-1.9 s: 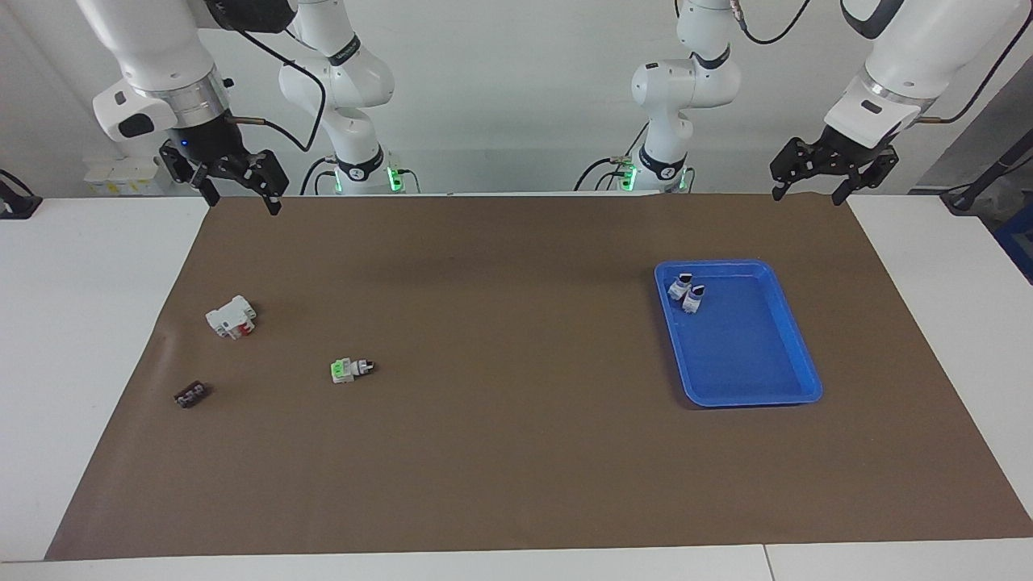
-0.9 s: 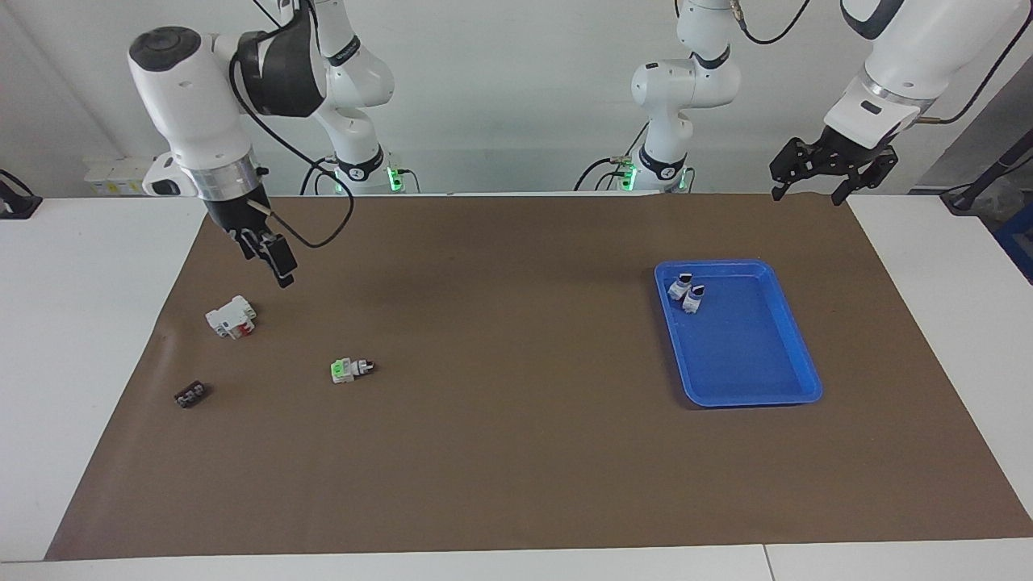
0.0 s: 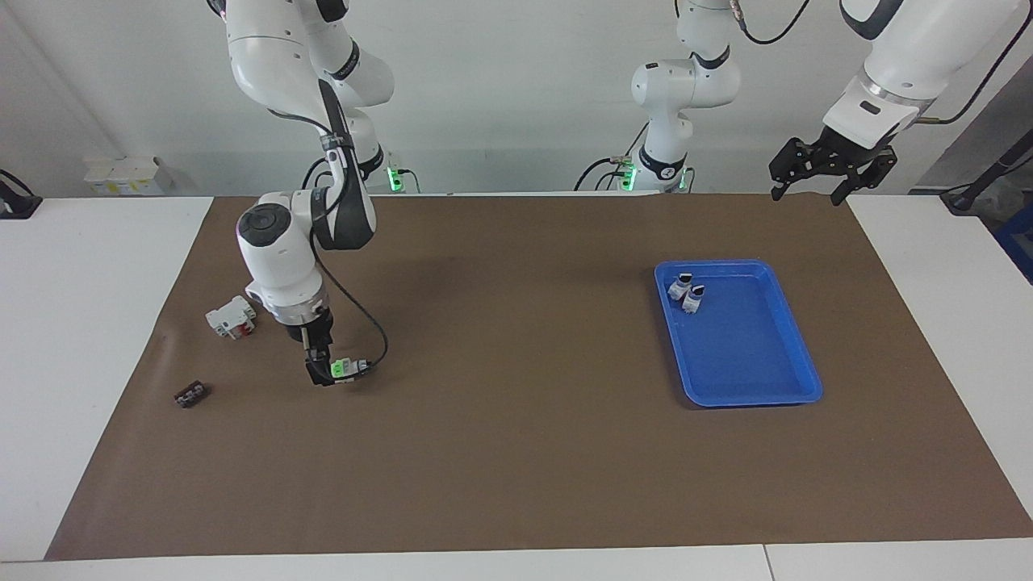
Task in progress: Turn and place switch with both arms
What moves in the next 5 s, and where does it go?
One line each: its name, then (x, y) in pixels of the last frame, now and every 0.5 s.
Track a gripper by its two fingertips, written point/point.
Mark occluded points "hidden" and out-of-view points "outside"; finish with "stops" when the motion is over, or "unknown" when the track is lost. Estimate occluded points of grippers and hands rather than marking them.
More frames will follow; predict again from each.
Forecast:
white and green rotary switch: (352, 370) (352, 370) (352, 366) (378, 347) (467, 299) (544, 255) (594, 231) (623, 219) (628, 216) stops
robot's left gripper: (779, 196)/(835, 200) (778, 197)/(834, 201) (778, 197)/(834, 201) (777, 193)/(832, 197) (762, 189)/(809, 195) (726, 180)/(764, 196) (681, 189)/(703, 209) (646, 196)/(665, 215) (642, 195)/(659, 213) (650, 204)/(654, 208) (651, 205)/(654, 208)
robot's right gripper: (327, 347)/(329, 384) (348, 344)/(353, 380) (344, 354)/(345, 382) (362, 353)/(365, 369) (458, 301)/(464, 317) (552, 249)/(559, 265) (602, 230)/(606, 247) (624, 219)/(628, 236) stops

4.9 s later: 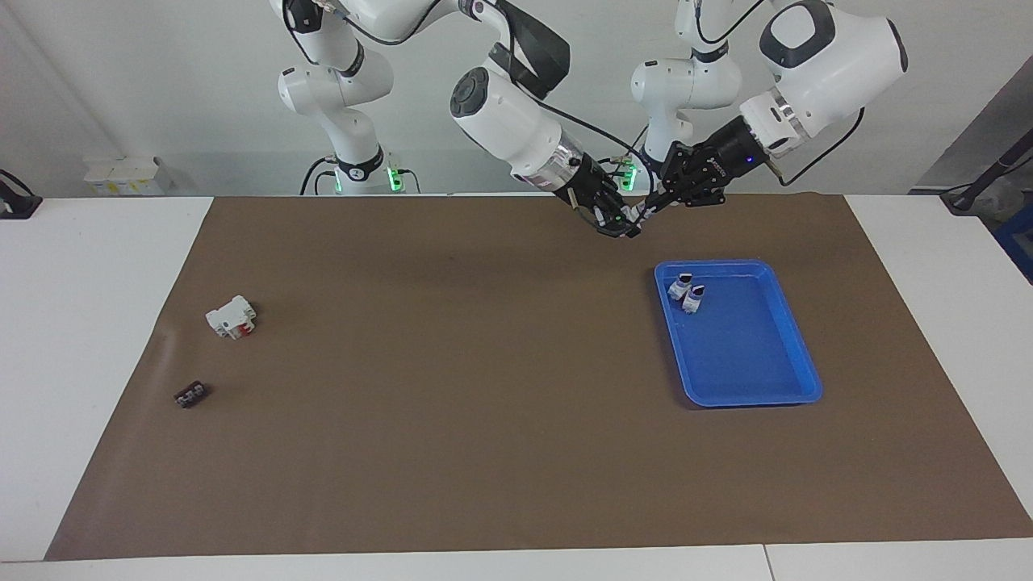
white and green rotary switch: (631, 215) (631, 213) (630, 211) (628, 211) (625, 210) (618, 205) (610, 209) (634, 232) (675, 279) (710, 312) (710, 315)
robot's left gripper: (651, 205)/(654, 208) (651, 204)/(653, 205) (649, 202)/(650, 201) (648, 203)/(648, 200) (649, 204)/(647, 200) (636, 197)/(635, 193) (636, 198)/(635, 194) (664, 229)/(663, 226) (696, 266)/(697, 264) (720, 306)/(722, 304) (722, 306)/(725, 304)
robot's right gripper: (631, 218)/(635, 234) (631, 217)/(636, 234) (629, 215)/(634, 232) (628, 216)/(633, 232) (629, 216)/(633, 232) (628, 212)/(634, 238) (602, 218)/(612, 254) (522, 238)/(546, 263) (387, 277)/(429, 297) (238, 243)/(289, 255) (204, 192)/(260, 203)

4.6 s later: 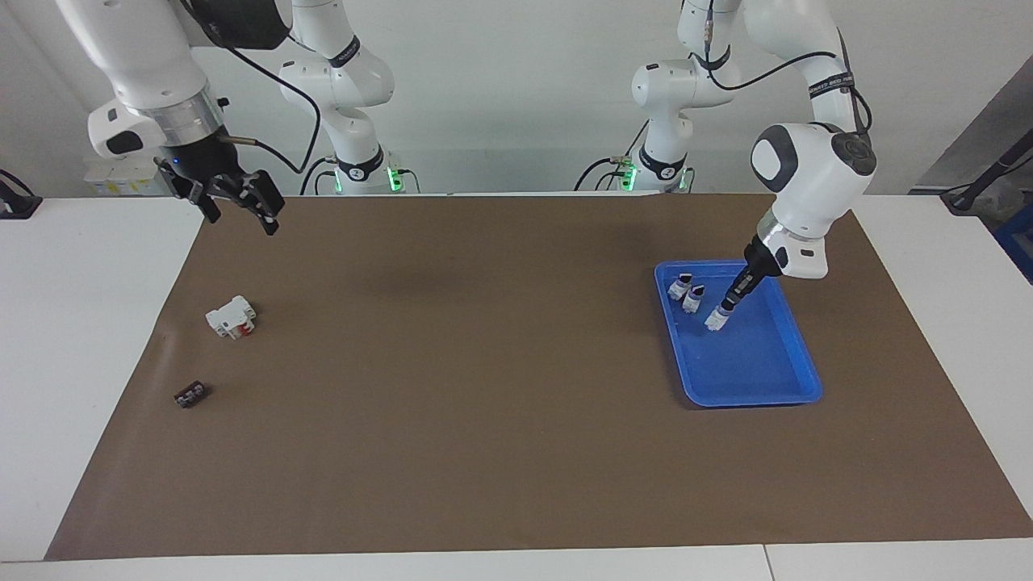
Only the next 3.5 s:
robot's left gripper: (728, 308)/(730, 306) (719, 306)/(723, 303) (725, 311)/(753, 295) (729, 284)/(773, 284) (759, 241)/(815, 246) (768, 215)/(826, 221) (761, 201)/(818, 207) (762, 202)/(817, 207)
robot's right gripper: (217, 220)/(271, 231) (209, 193)/(265, 204) (214, 193)/(269, 204) (213, 195)/(269, 205) (215, 195)/(270, 206) stops

